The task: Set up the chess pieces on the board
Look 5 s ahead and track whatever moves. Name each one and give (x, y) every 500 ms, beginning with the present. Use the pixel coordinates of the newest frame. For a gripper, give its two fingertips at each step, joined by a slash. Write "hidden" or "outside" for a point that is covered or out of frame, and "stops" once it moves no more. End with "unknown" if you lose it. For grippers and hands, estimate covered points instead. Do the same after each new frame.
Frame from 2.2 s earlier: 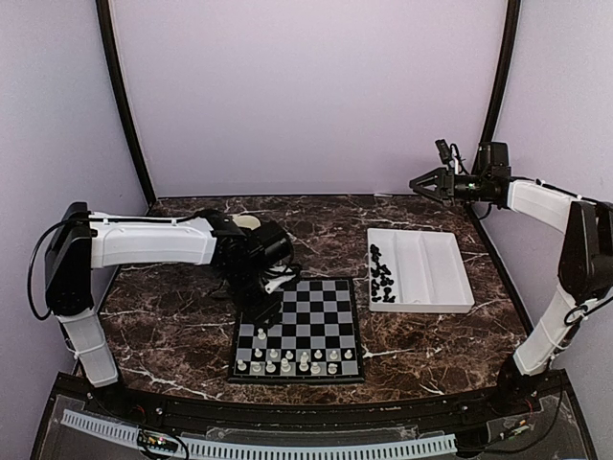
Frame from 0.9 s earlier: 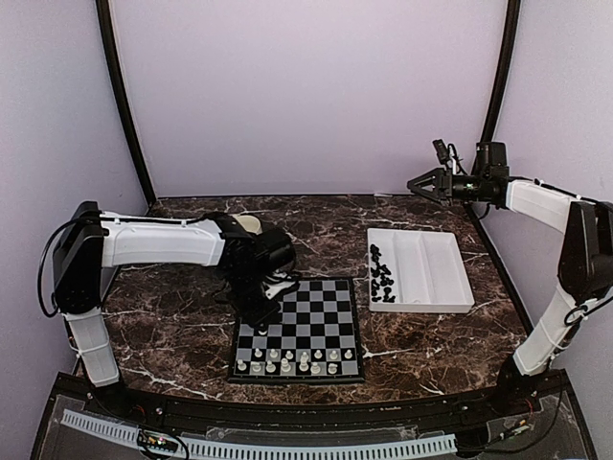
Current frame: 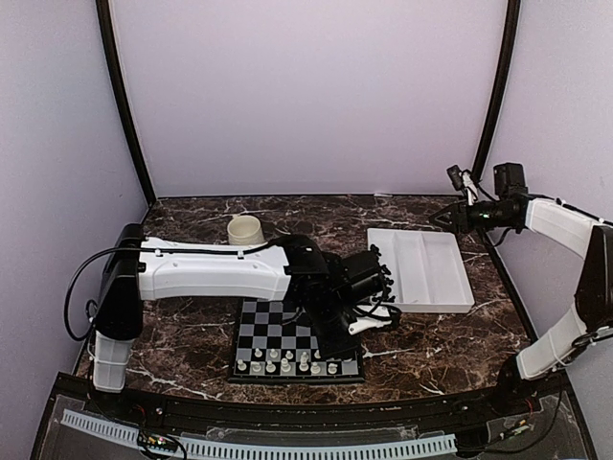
robot's left gripper: (347, 351)/(348, 356) (351, 357)/(352, 362) (346, 363)/(347, 368) (347, 363)/(348, 368) (349, 362)/(351, 371) (353, 349)/(356, 363) (349, 267)/(361, 282) (325, 226)/(339, 234) (322, 227)/(335, 235) (320, 227)/(334, 234) (317, 230)/(331, 238)
robot's right gripper: (430, 219)/(438, 216) (432, 215)/(440, 211) (432, 215)/(439, 211) (431, 216)/(439, 211) (431, 216)/(439, 211) (433, 218)/(441, 212) (419, 279)/(424, 270) (416, 314)/(417, 299) (410, 303)/(415, 287) (419, 310)/(419, 292) (427, 303)/(428, 284)

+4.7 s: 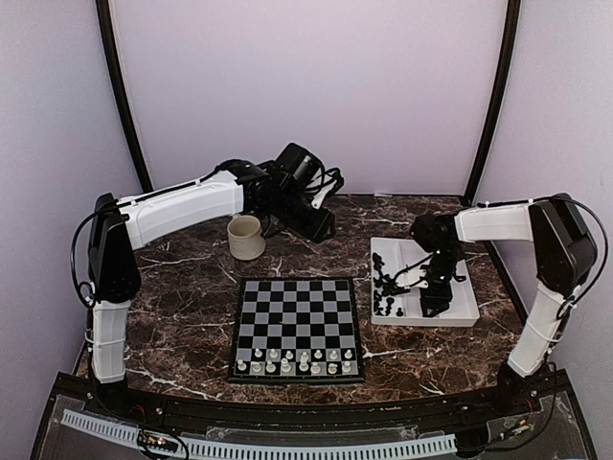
white pawn: hidden hidden (424, 302) (424, 302) (424, 302) (424, 302) (424, 302) (423, 300) (421, 296) (415, 287) (403, 270)
robot's left gripper: (320, 227)/(333, 235) (317, 232)/(330, 239) (315, 237)/(328, 244) (304, 232)/(321, 240) (256, 212)/(278, 214) (244, 178)/(266, 181) (243, 193)/(264, 198) (241, 192)/(261, 197) (238, 191)/(257, 196) (245, 191)/(263, 193) (293, 208)/(311, 214)
robot's right gripper: (427, 318)/(425, 299) (422, 285)/(425, 269) (421, 292)/(422, 280) (419, 294)/(420, 283) (411, 221)/(425, 211) (418, 272)/(421, 266) (425, 297)/(427, 290) (423, 309)/(427, 304) (434, 314)/(435, 312) (418, 295)/(420, 294) (407, 280)/(408, 279)

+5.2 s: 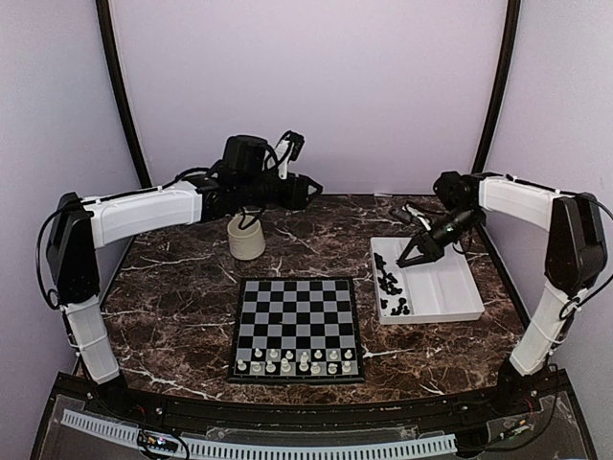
white pawn: (398, 264) (387, 281) (376, 298) (365, 315) (353, 332) (350, 335) (350, 335) (329, 323) (285, 323) (248, 342) (243, 351)
robot's left gripper: (305, 186)/(322, 191) (331, 212)/(343, 213) (317, 245)/(330, 245) (301, 244)/(316, 246) (271, 241)/(287, 240) (270, 245)/(285, 244) (269, 245)/(284, 244) (263, 247)/(278, 247) (228, 239)/(244, 238) (214, 230)/(231, 229) (209, 226)/(227, 226)
robot's right gripper: (399, 264)/(400, 263) (367, 260)/(368, 258) (371, 281)/(372, 275) (363, 326)/(362, 316) (357, 339)/(354, 328) (350, 340)/(347, 332) (354, 340)/(353, 334) (335, 319)/(334, 316) (275, 321)/(275, 319) (250, 341)/(249, 338) (248, 349)/(247, 345)

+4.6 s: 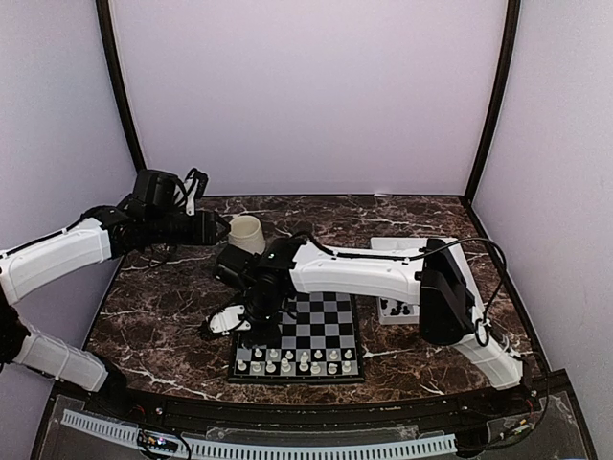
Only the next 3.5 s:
robot's left gripper: (212, 228)/(229, 228) (209, 226)/(227, 226) (209, 227)/(227, 226) (209, 227)/(227, 227) (210, 228)/(227, 228) (209, 228)/(226, 228) (208, 211)/(227, 213) (185, 187)/(221, 194)
robot's right gripper: (249, 345)/(248, 342) (248, 350)/(247, 346) (248, 353)/(246, 348) (247, 353)/(246, 350) (244, 355)/(243, 352) (248, 352)/(244, 342) (286, 277)/(284, 263) (425, 183)/(456, 166)

